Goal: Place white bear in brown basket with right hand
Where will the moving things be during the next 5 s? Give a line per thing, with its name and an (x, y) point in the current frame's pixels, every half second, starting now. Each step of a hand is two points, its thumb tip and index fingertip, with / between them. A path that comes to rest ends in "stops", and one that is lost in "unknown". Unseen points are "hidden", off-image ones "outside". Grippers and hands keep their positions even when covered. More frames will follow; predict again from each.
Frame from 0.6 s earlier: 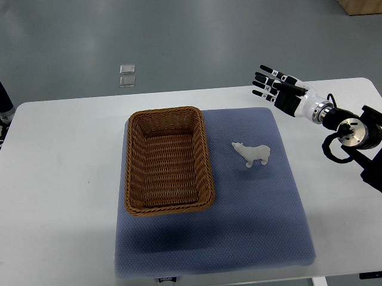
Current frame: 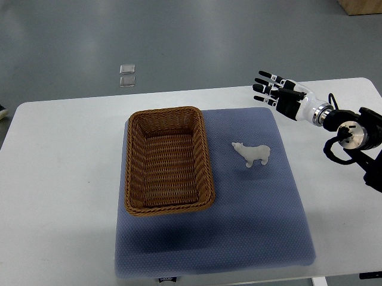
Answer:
white toy bear: (252, 154) (252, 154) (252, 154) (252, 154) (252, 154) (252, 154) (250, 151) (238, 136) (227, 121) (195, 126) (157, 135)
right robot hand: (254, 88)/(259, 73) (250, 109)/(246, 87) (245, 131)/(234, 100) (242, 151)/(224, 114) (248, 163)/(225, 127) (252, 165)/(231, 132) (250, 160)/(233, 137) (240, 144)/(226, 124) (230, 129)/(219, 111) (199, 134)/(187, 115) (163, 145)/(149, 125)

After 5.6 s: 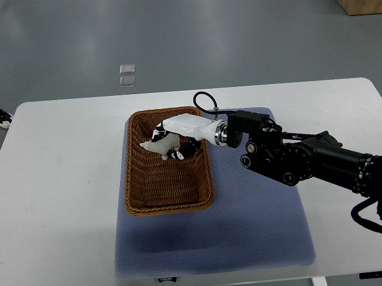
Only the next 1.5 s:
right robot hand: (168, 154)/(153, 139) (166, 149)/(143, 116) (185, 110)/(179, 79) (221, 91)/(224, 74)

